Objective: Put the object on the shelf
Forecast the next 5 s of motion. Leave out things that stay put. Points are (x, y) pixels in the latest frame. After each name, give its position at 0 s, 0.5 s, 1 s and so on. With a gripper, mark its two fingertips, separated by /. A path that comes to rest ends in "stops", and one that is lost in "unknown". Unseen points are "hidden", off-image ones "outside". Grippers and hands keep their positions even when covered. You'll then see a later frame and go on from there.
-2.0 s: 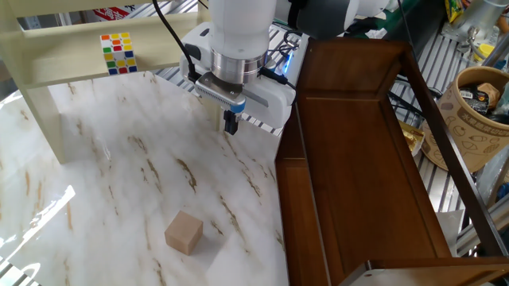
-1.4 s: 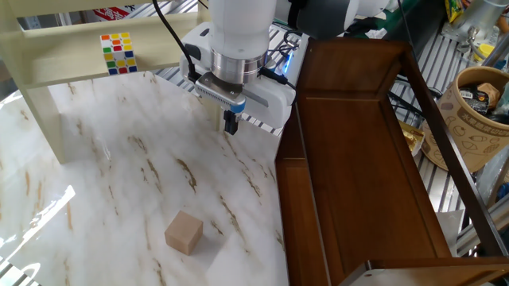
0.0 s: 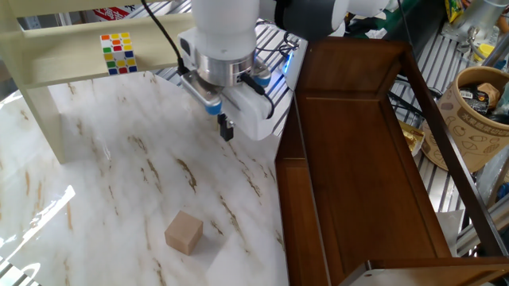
gripper: (228, 137)/(228, 137) (224, 140)/(224, 140) (220, 145)/(220, 145) (217, 146)/(217, 146) (218, 145)/(218, 145) (218, 146)/(218, 146) (215, 148)/(215, 148) (201, 157)/(201, 157) (183, 167)/(183, 167) (186, 181)/(186, 181) (190, 199)/(190, 199)

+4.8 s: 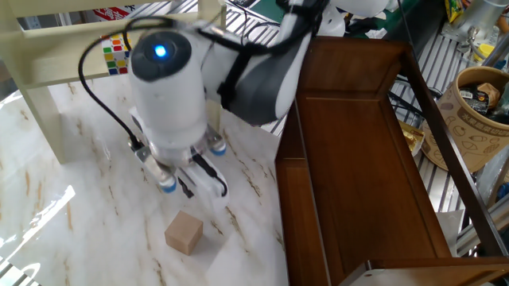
gripper: (190, 191)/(190, 191) (189, 205)/(189, 205) (186, 215)/(186, 215) (184, 224)/(184, 224) (184, 227)/(184, 227) (184, 227)/(184, 227) (184, 227)/(184, 227) (184, 227)/(184, 227) (171, 215)/(197, 241) (171, 221)/(198, 245) (170, 222)/(198, 246)

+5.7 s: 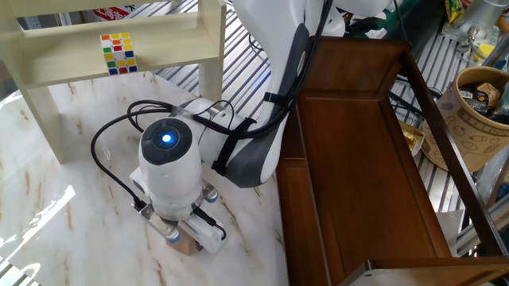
wooden cube: (184, 233) (184, 233) (184, 234) (185, 235) (186, 229) (191, 218) (202, 207) (210, 199) (212, 193) stops
gripper: (172, 222)/(200, 246) (173, 222)/(200, 245) (173, 222)/(200, 245) (173, 222)/(200, 245) (179, 220)/(197, 236) (185, 206)/(202, 224) (197, 194)/(213, 214) (207, 184)/(223, 205) (210, 177)/(226, 198) stops

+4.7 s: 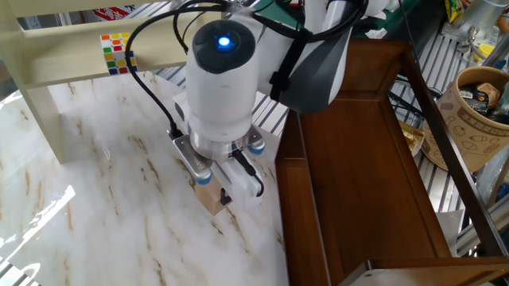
wooden cube: (212, 192) (212, 193) (212, 194) (229, 185) (256, 171) (278, 155) (287, 151) (288, 150) (290, 150) stops
gripper: (210, 178)/(225, 199) (207, 179)/(223, 200) (208, 179)/(224, 200) (218, 169)/(234, 191) (249, 154)/(264, 178) (276, 136)/(291, 161) (284, 132)/(299, 157) (285, 133)/(299, 157) (286, 133)/(300, 158) (285, 134)/(301, 158) (288, 134)/(306, 158)

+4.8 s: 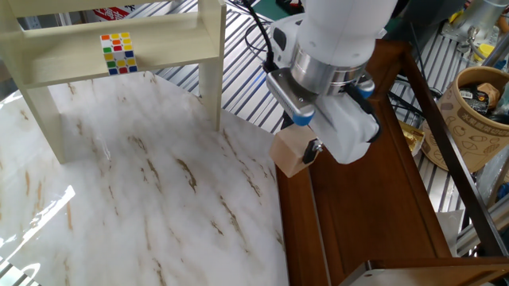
wooden cube: (293, 152) (305, 150) (333, 144) (348, 149) (352, 155) (355, 161) stops
gripper: (288, 134)/(306, 158) (293, 133)/(310, 157) (322, 129)/(341, 155) (347, 131)/(364, 157) (348, 139)/(363, 165) (349, 145)/(361, 171) (350, 146)/(361, 172) (349, 144)/(362, 177) (348, 140)/(363, 179) (352, 124)/(370, 164) (347, 112)/(370, 151)

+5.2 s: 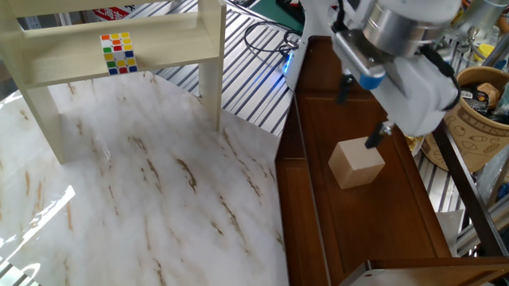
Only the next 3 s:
gripper: (342, 107)/(369, 146) (315, 99)/(349, 135) (283, 98)/(322, 130) (252, 101)/(295, 127) (244, 105)/(286, 129) (241, 110)/(286, 131) (241, 110)/(286, 131)

